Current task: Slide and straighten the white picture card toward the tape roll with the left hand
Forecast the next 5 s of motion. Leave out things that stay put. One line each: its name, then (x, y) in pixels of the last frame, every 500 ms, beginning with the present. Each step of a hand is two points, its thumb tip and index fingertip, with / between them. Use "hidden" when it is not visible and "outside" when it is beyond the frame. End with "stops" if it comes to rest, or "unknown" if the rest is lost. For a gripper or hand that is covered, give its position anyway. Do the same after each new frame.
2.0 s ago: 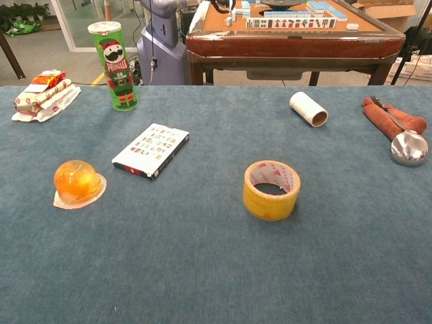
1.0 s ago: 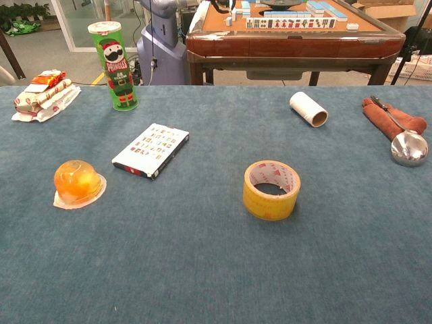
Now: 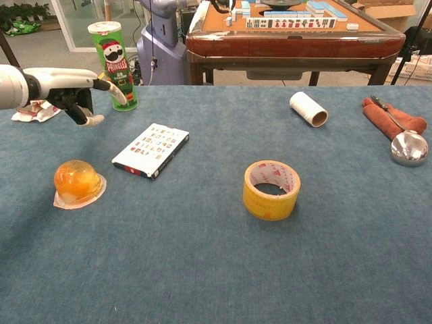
white picture card box: (151, 151) (151, 151) (151, 151) (151, 151) (151, 151) (151, 151) (151, 154) (151, 156) (151, 156) (152, 158) (152, 163)
left robot hand: (104, 117)/(126, 103) (120, 132)/(141, 117) (129, 133)/(149, 123) (136, 132)/(155, 122) (146, 129)/(165, 117) (151, 135)/(171, 126) (160, 139)/(178, 133) (159, 129)/(178, 121) (139, 137)/(157, 129) (139, 141)/(158, 134) (148, 144)/(165, 141)

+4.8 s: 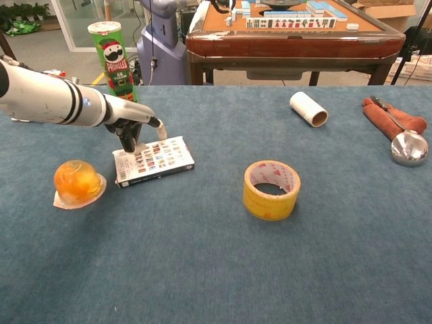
white picture card box: (153, 161) (150, 167) (150, 167) (150, 167) (150, 167) (153, 169) (164, 176) (169, 179) (169, 179) (170, 182) (173, 187)
left robot hand: (146, 145)/(164, 139) (151, 143)/(167, 143) (129, 142)/(145, 142) (112, 141)/(129, 142) (117, 141)/(131, 146) (122, 142)/(133, 152) (135, 147)/(144, 160) (145, 143)/(158, 154) (147, 148)/(164, 154) (149, 156)/(169, 159) (132, 143)/(157, 144)

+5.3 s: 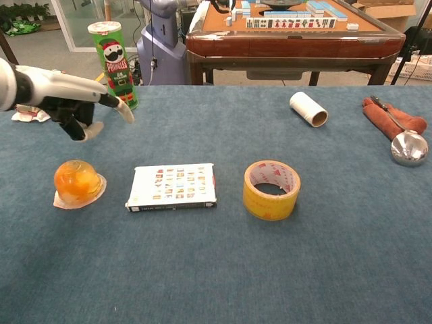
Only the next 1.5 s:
left robot hand: (103, 124)/(132, 122) (17, 104)/(53, 95) outside outside

